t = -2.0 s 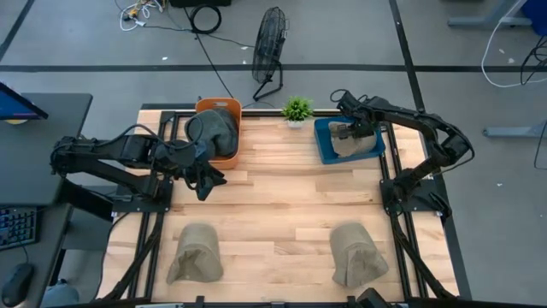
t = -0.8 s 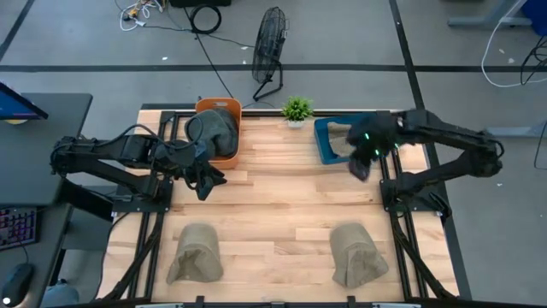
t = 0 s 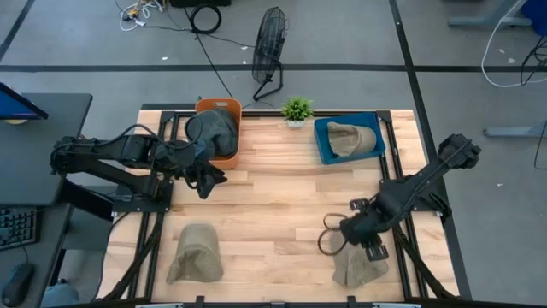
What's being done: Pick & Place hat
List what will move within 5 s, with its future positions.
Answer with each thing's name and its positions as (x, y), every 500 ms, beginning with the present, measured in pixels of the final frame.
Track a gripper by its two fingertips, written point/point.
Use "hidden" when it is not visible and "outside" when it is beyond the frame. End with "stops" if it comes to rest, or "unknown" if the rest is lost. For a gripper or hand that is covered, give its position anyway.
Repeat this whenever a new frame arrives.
beige cap: (356, 255) (356, 255) (356, 255) (353, 248) (343, 229) (333, 210) (343, 162) (348, 133) (348, 134) stops
robot's left gripper: (224, 174)/(227, 179) (224, 174)/(227, 179) (224, 174)/(227, 179) (224, 174)/(227, 179) (224, 174)/(227, 179) (224, 174)/(227, 179) (224, 174)/(227, 179) (224, 175)/(227, 179) (224, 175)/(227, 179) (224, 175)/(227, 179) (221, 194)/(222, 200)
robot's right gripper: (363, 244)/(360, 234) (360, 256)/(354, 240) (359, 253)/(354, 239) (359, 248)/(359, 247) (350, 234)/(349, 234) (345, 202)/(345, 202) (349, 143)/(349, 143) (364, 124)/(364, 124) (355, 136)/(355, 135) (355, 137)/(360, 135) (345, 135)/(353, 131)

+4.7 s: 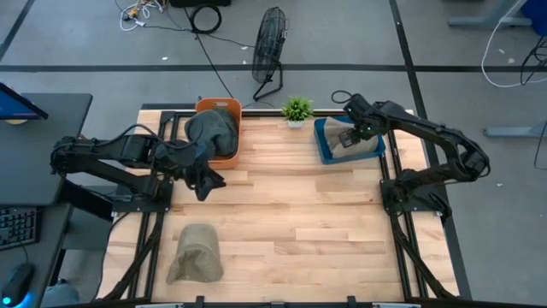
beige cap: (197, 254) (197, 254) (197, 254) (197, 254) (197, 254) (200, 259) (228, 256) (254, 230) (259, 224) (265, 217) (284, 184)
robot's left gripper: (224, 180)/(226, 185) (215, 211)/(215, 218) (197, 235)/(199, 247) (185, 241)/(188, 256) (188, 240)/(190, 254) (192, 251)/(192, 253) (223, 242)/(223, 243) (246, 217)/(246, 218) (253, 211)/(253, 212) (256, 209)/(254, 215) (254, 201)/(254, 213)
robot's right gripper: (352, 138)/(360, 135) (335, 140)/(342, 136) (308, 166)/(310, 157) (307, 176)/(309, 165) (308, 177)/(309, 166) (307, 177)/(309, 167) (288, 195)/(291, 189) (272, 210)/(274, 206) (271, 210)/(273, 206) (273, 208)/(273, 208) (286, 179)/(286, 179)

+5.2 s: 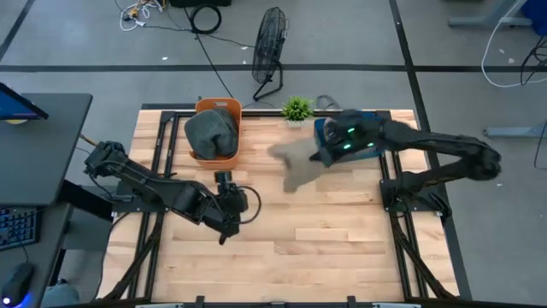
beige cap: (301, 162) (354, 135) (350, 135) (346, 135) stops
robot's left gripper: (245, 192)/(246, 203) (238, 185)/(241, 197) (238, 180)/(242, 191) (238, 180)/(242, 191) (238, 180)/(242, 191) (238, 182)/(242, 193) (238, 182)/(242, 193) (239, 182)/(242, 193) (241, 182)/(244, 193) (232, 170)/(237, 181) (218, 160)/(223, 170)
robot's right gripper: (308, 160)/(309, 160) (367, 137)/(368, 137) (357, 125)/(358, 125) (347, 134)/(348, 134) (354, 141)/(357, 139) (374, 146)/(384, 139) (355, 127)/(360, 124) (349, 146)/(349, 146) (349, 143)/(349, 143) (349, 118)/(349, 118) (358, 134)/(358, 134)

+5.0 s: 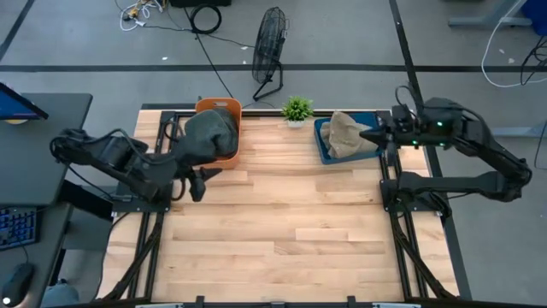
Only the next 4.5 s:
robot's left gripper: (218, 160)/(223, 170) (218, 165)/(221, 173) (206, 151)/(210, 157) (207, 152)/(210, 158) (199, 150)/(202, 156) (200, 151)/(202, 158) (199, 150)/(201, 158) (210, 158)/(211, 166) stops
robot's right gripper: (358, 134)/(358, 134) (359, 146)/(359, 146) (366, 164)/(366, 164) (368, 174)/(368, 174) (367, 175)/(367, 175) (355, 178)/(355, 178) (351, 171)/(351, 171) (350, 173)/(350, 173) (344, 177)/(344, 177) (342, 174)/(342, 173)

